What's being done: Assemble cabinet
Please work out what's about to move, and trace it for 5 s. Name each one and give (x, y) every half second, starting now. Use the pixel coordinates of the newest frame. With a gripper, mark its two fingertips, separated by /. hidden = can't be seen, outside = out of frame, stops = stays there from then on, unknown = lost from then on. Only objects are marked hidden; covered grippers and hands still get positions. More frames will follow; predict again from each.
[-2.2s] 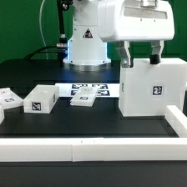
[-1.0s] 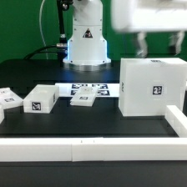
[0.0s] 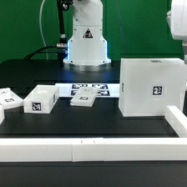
gripper: outside outside outside outside outside/(185, 55) (185, 51)/(176, 50) (176, 48)/(164, 45) (152, 59)/(145, 53) (147, 74)/(142, 65) (145, 80)/(141, 69) (144, 78)/(142, 71)

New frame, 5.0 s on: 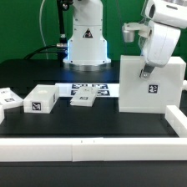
white cabinet body: (151, 84) (148, 78) (146, 72) (134, 67) (116, 64) (112, 67) (104, 70) (94, 74) (89, 80) (78, 84) (73, 78)
gripper: (144, 78)/(142, 71) (144, 78)/(142, 72) (134, 61)/(129, 55) (132, 63)/(128, 56) (124, 62)/(114, 53) (122, 67)/(106, 57) (125, 70)/(108, 59) (114, 70)/(94, 60) (103, 76)/(82, 68) (91, 77)/(71, 71) (92, 78)/(76, 66)

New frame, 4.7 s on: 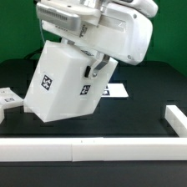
white cabinet body: (70, 80) (75, 77) (81, 86) (83, 88) (92, 91) (92, 101) (88, 108) (87, 113) (86, 118) stops
gripper: (86, 76)/(68, 68) (92, 81)/(77, 66) (105, 90)/(89, 73) (110, 91)/(92, 75) (120, 93)/(102, 77) (116, 97)/(96, 85) (116, 106)/(97, 93) (122, 111)/(89, 88) (135, 99)/(102, 74) (133, 93)/(102, 66) (131, 91)/(104, 56)

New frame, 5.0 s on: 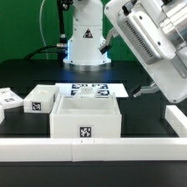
gripper: (131, 91)/(104, 56) (131, 85)/(103, 51) (119, 82)/(92, 44) (117, 78)/(89, 42) (110, 75)/(82, 37) (106, 72)/(83, 33) (97, 79)/(90, 45) (100, 66)/(102, 40) (71, 52)/(95, 43) (70, 50)/(101, 51) (65, 51)/(105, 67)

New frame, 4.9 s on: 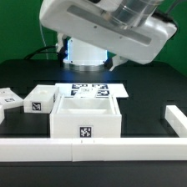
white cabinet body: (86, 118) (86, 118) (86, 118) (86, 118) (86, 118) (86, 118) (86, 118) (85, 118) (101, 114) (134, 114) (150, 115)
gripper: (62, 55)/(102, 69) (67, 58)/(106, 83) (85, 61)/(121, 87) (99, 76)/(121, 102) (119, 80)/(137, 104) (104, 107)/(123, 130) (95, 118)/(112, 142) (101, 125)/(109, 136) (118, 125)/(120, 128) (163, 126)/(166, 128) (179, 131)/(181, 134)

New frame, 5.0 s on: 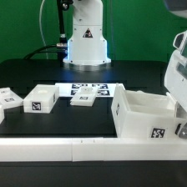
white cabinet body: (150, 115) (147, 115) (149, 117) (150, 119) (150, 121) stops
gripper: (179, 131)/(181, 134) (176, 131)/(178, 134) (178, 132)/(180, 134) (177, 132)/(179, 134) (165, 107)/(183, 122) (151, 92)/(168, 107) (126, 77)/(147, 89) (124, 77)/(144, 89) (73, 76)/(93, 87) (65, 78)/(87, 88) (23, 71)/(40, 80)

